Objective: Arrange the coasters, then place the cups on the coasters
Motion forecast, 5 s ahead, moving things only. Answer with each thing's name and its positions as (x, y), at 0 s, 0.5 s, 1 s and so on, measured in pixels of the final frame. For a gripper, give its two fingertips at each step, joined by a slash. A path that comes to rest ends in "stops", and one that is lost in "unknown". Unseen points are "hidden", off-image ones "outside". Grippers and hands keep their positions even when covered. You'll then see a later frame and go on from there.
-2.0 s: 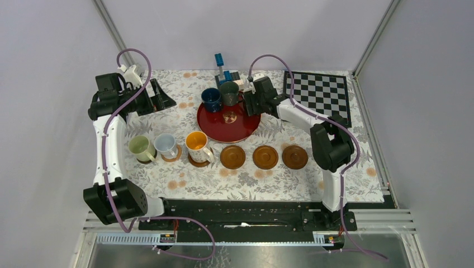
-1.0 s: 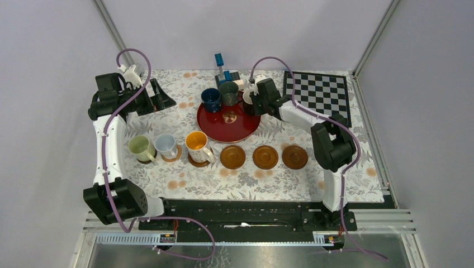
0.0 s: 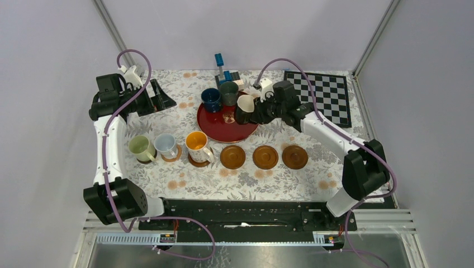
black mug with white interior: (247, 109) (237, 138) (233, 144) (232, 147) stops
robot's right gripper: (251, 118)/(253, 116) (245, 145)/(247, 143) (241, 152)/(243, 149) (241, 156)/(243, 154) (239, 156)/(242, 154) (236, 157)/(243, 150) (233, 159)/(244, 148) (232, 136)/(248, 122) (234, 91)/(249, 81) (229, 101)/(236, 96) (219, 108)/(227, 103)

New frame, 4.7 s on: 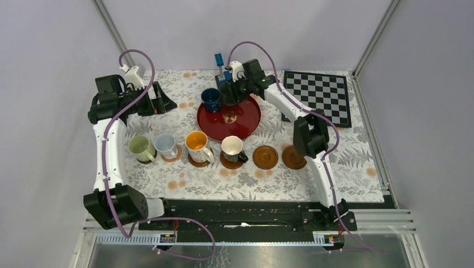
dark blue mug: (212, 100) (212, 100) (212, 100) (213, 101) (220, 110) (246, 103) (266, 120) (272, 141) (268, 150) stops
robot's right gripper: (226, 102)/(233, 98) (217, 109)/(225, 103) (216, 110)/(221, 106) (219, 109)/(221, 107) (227, 116)/(229, 114) (252, 106)/(254, 104) (276, 134)/(278, 132) (277, 150)/(279, 148) (274, 159)/(277, 157) (273, 159)/(276, 157) (271, 162)/(277, 156)

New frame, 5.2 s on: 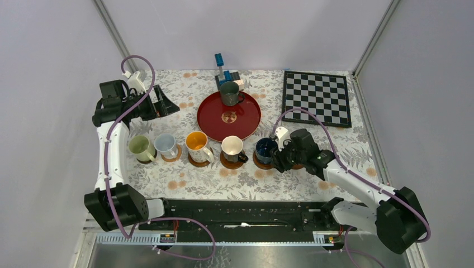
dark grey-green mug: (230, 93) (230, 93) (230, 93) (230, 93) (230, 93) (230, 93) (230, 93) (240, 98) (266, 108) (299, 121) (299, 139)
robot's right gripper: (271, 165)/(277, 159) (268, 167)/(280, 154) (259, 128)/(271, 111) (243, 110)/(252, 97) (236, 105)/(245, 93) (236, 104)/(242, 96) (238, 100)/(239, 98) (245, 106)/(247, 104) (274, 94)/(276, 92) (308, 127)/(311, 125) (307, 149)/(309, 147)

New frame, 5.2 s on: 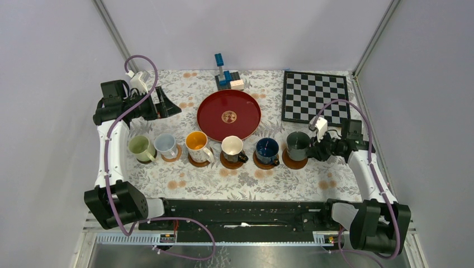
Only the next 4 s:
robot's left gripper: (166, 112)/(181, 109) (166, 111)/(181, 109) (166, 111)/(181, 109) (166, 111)/(181, 109) (166, 111)/(181, 109) (171, 113)/(186, 111) (173, 108)/(189, 109) (160, 98)/(178, 99) (165, 98)/(184, 101)
robot's right gripper: (307, 152)/(309, 150) (305, 156)/(307, 154) (306, 158)/(308, 155) (304, 166)/(310, 155) (300, 165)/(311, 151) (301, 146)/(313, 134) (302, 123)/(317, 117) (305, 115)/(321, 113) (305, 116)/(321, 114)

